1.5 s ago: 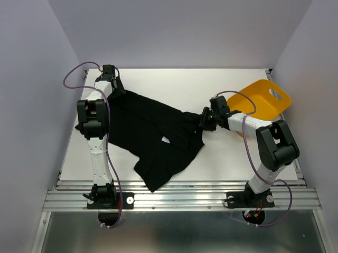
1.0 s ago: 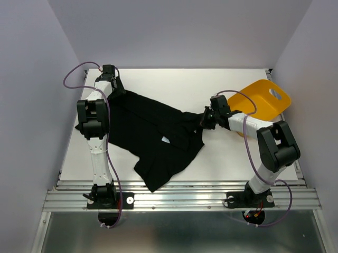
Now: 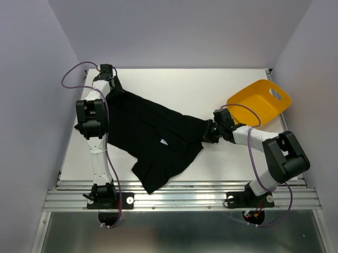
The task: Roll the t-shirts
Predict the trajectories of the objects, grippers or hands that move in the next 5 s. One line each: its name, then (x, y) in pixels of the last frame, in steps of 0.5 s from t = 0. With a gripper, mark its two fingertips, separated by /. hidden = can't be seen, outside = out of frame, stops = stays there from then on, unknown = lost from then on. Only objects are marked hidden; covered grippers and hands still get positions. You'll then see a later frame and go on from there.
robot's right gripper: (198, 139)/(200, 139) (183, 128)/(190, 129) (161, 142)/(169, 139) (170, 142)/(170, 141) (165, 138)/(165, 138) (157, 146)/(165, 141) (182, 132)/(189, 131) (188, 128)/(197, 129) (193, 127)/(198, 128) (202, 122)/(202, 122) (201, 113)/(205, 114)

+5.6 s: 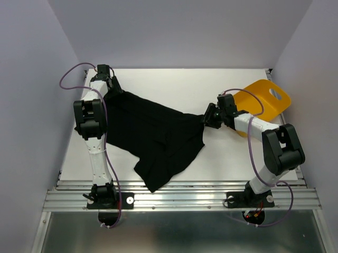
robot's right gripper: (199, 122)/(204, 124) (201, 121)/(201, 121) (206, 119)/(206, 119) (206, 118)/(209, 120) (192, 115)/(195, 116) (197, 125)/(200, 126) (174, 124)/(183, 123) (165, 150)/(174, 147) (172, 148)/(172, 148) (172, 149)/(172, 149) (169, 155)/(176, 151)

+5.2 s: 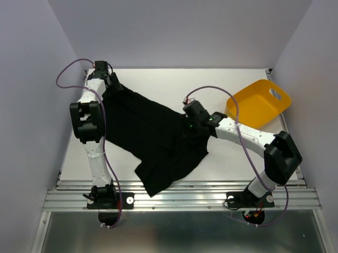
black t-shirt: (148, 134) (149, 135) (149, 135) (149, 136) (149, 136) (150, 136) (151, 135) (152, 133) (153, 133) (153, 131) (155, 126)
robot's left gripper: (111, 96)/(121, 92) (114, 96)/(123, 92) (116, 101)/(125, 97) (130, 92)/(140, 89) (132, 92)/(142, 89) (124, 93)/(134, 90) (122, 90)/(132, 86) (113, 85)/(122, 81) (117, 95)/(126, 90) (117, 92)/(126, 88) (116, 87)/(125, 83)
robot's right gripper: (182, 134)/(189, 132) (198, 129)/(198, 129) (200, 130)/(200, 130) (199, 124)/(199, 124) (200, 127)/(200, 127) (201, 130)/(201, 130) (203, 129)/(203, 129) (206, 129)/(206, 129) (206, 128)/(206, 128) (205, 122)/(205, 122) (202, 115)/(202, 115)

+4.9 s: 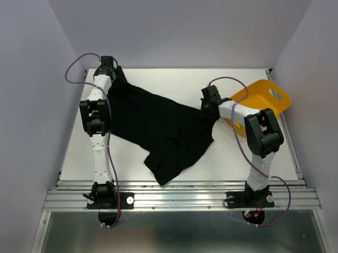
robot's left gripper: (117, 88)/(126, 84) (95, 96)/(105, 90) (89, 129)/(97, 122) (95, 127)/(100, 122) (101, 124)/(101, 124) (106, 119)/(106, 119) (106, 118)/(106, 118) (106, 118)/(106, 118) (107, 109)/(107, 109) (109, 102)/(109, 102) (111, 103)/(111, 103)
robot's right gripper: (203, 116)/(203, 116) (187, 110)/(190, 110) (185, 128)/(189, 128) (186, 128)/(191, 128) (180, 133)/(186, 132) (158, 179)/(165, 172) (154, 179)/(160, 172) (159, 173)/(159, 173) (161, 154)/(161, 154) (172, 136)/(172, 136) (174, 136)/(174, 136)

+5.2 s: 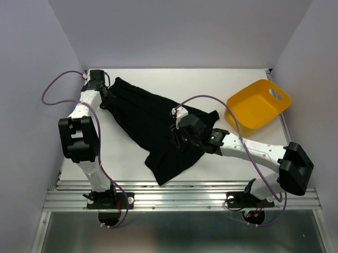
black t-shirt: (160, 127) (160, 127) (160, 127) (159, 127) (159, 124) (160, 121) stops
robot's left gripper: (111, 103)/(111, 103) (111, 103)/(111, 103) (111, 104)/(111, 104) (110, 105)/(110, 105) (111, 104)/(111, 104) (114, 96)/(114, 96) (113, 96)/(113, 96) (112, 98)/(112, 98) (112, 96)/(119, 92) (112, 91)/(123, 87) (111, 103)/(122, 100)
robot's right gripper: (169, 141)/(174, 139) (161, 176)/(167, 167) (164, 170)/(164, 170) (166, 162)/(166, 162) (172, 152)/(172, 152) (180, 141)/(180, 141) (187, 132)/(187, 132) (190, 130)/(190, 130) (191, 130)/(191, 130) (191, 132)/(199, 130) (188, 127)/(197, 125)

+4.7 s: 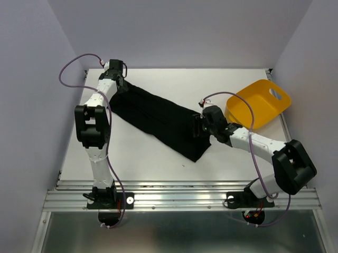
robot's left gripper: (111, 95)/(122, 92) (112, 104)/(122, 101) (112, 105)/(122, 101) (111, 104)/(121, 100) (110, 104)/(120, 100) (102, 105)/(111, 101) (98, 105)/(105, 101) (104, 108)/(107, 106) (106, 106)/(106, 106) stops
robot's right gripper: (191, 131)/(199, 129) (188, 128)/(197, 127) (193, 128)/(193, 128) (197, 119)/(197, 119) (200, 121)/(200, 121) (195, 115)/(205, 115) (191, 131)/(200, 132) (196, 153)/(207, 158) (195, 154)/(195, 154) (204, 156)/(204, 156) (206, 157)/(206, 157)

